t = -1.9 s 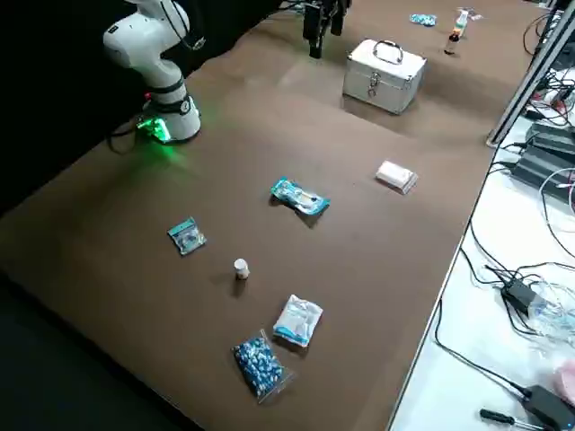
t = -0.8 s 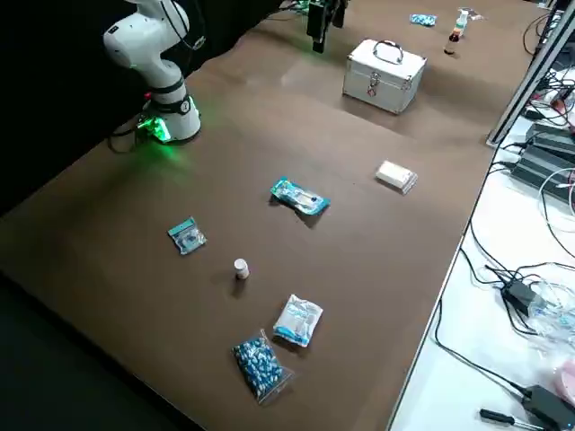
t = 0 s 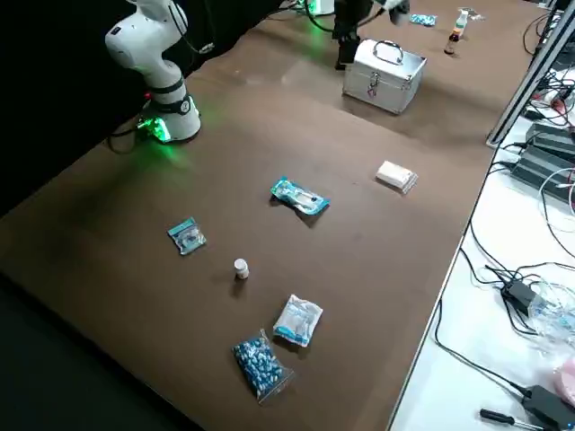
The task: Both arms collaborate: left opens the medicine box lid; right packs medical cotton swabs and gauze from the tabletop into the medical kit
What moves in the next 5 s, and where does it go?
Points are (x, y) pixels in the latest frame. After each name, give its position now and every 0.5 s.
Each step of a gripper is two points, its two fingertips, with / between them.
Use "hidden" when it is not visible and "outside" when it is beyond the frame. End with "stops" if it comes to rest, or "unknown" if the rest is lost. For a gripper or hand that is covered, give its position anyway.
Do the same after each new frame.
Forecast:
silver metal medicine box: (385, 76) (385, 76) (385, 76) (385, 76) (385, 76) (385, 76) (385, 76) (385, 75) (386, 72) (388, 69) (389, 65)
left gripper: (341, 69)/(357, 48) (353, 70)/(365, 53) (366, 72)/(374, 58) (374, 74)/(380, 63) (373, 79)/(378, 69) (372, 84)/(377, 75) (372, 87)/(376, 79) stops
right gripper: outside outside outside outside outside (390, 40)/(395, 42) (389, 41)/(394, 43) (391, 39)/(395, 41) (394, 32)/(399, 34) (398, 25)/(403, 27) (402, 18)/(407, 20)

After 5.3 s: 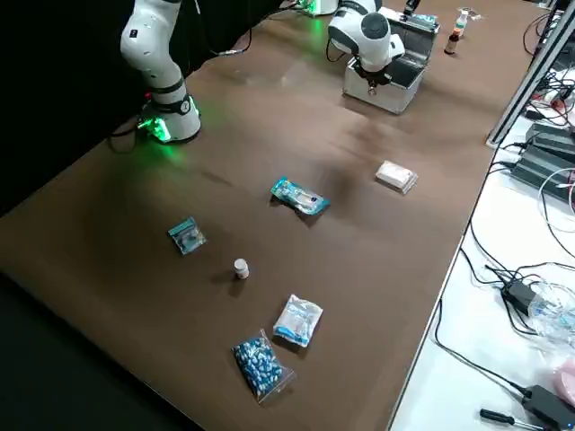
left gripper: (371, 89)/(376, 84) (371, 89)/(376, 84) (371, 89)/(376, 84) (371, 88)/(376, 83) (371, 84)/(376, 79) (371, 80)/(376, 74) (379, 77)/(385, 72) (397, 78)/(405, 72) (403, 78)/(412, 71) (397, 76)/(407, 68) (383, 73)/(393, 64)
right gripper: (404, 15)/(409, 17) (413, 14)/(418, 16) (422, 13)/(427, 14) (429, 13)/(434, 13) outside outside outside outside outside outside outside

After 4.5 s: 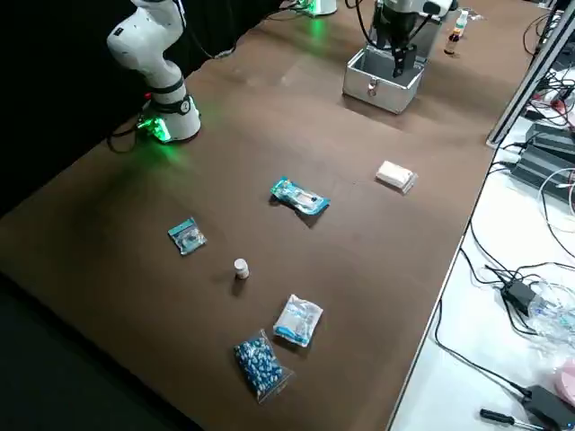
blue cotton swab packet: (300, 196) (300, 196) (300, 196) (300, 196) (300, 196) (300, 196) (300, 196) (300, 196) (300, 196) (300, 196) (312, 181)
left gripper: (396, 76)/(407, 68) (382, 73)/(392, 64) (359, 56)/(367, 49) (335, 38)/(342, 34) (312, 21)/(317, 18) (313, 61)/(319, 56) (315, 101)/(320, 94) (310, 147)/(317, 138) (301, 181)/(309, 170) (291, 202)/(301, 189) (302, 188)/(312, 176)

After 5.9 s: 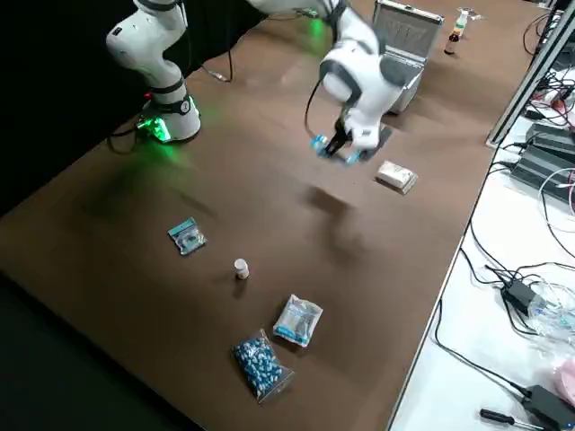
blue cotton swab packet: (337, 150) (354, 117) (370, 83) (384, 57) hidden hidden hidden hidden hidden hidden hidden
white gauze pack: (396, 176) (396, 176) (396, 176) (396, 176) (396, 176) (396, 176) (396, 176) (397, 176) (397, 176) (398, 176) (400, 143)
left gripper: (327, 155)/(335, 146) (345, 122)/(352, 113) (362, 88)/(369, 80) (377, 63)/(384, 56) (381, 75)/(388, 65) (384, 102)/(391, 90) (386, 139)/(393, 126) (387, 159)/(394, 146) (387, 169)/(394, 156) (386, 178)/(394, 166) (389, 145)/(397, 133)

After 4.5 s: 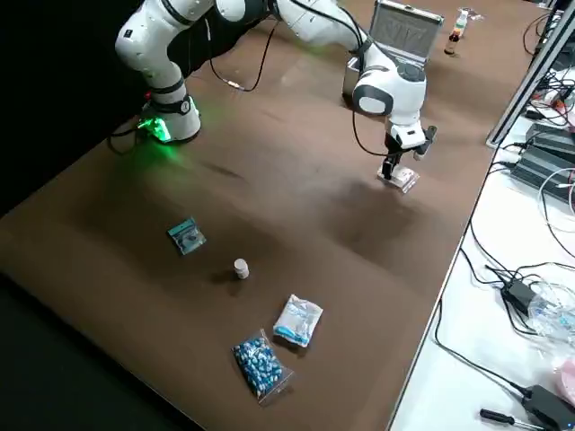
white gauze pack: (398, 176) (400, 141) (402, 105) (403, 77) hidden hidden hidden hidden hidden hidden hidden
left gripper: (386, 179)/(394, 167) (389, 142)/(397, 131) (392, 106)/(399, 95) (393, 75)/(400, 65) (386, 68)/(394, 57) (382, 64)/(390, 51) (385, 68)/(393, 55) (373, 63)/(386, 47) (358, 56)/(378, 38) (348, 54)/(370, 34) (342, 58)/(363, 36)

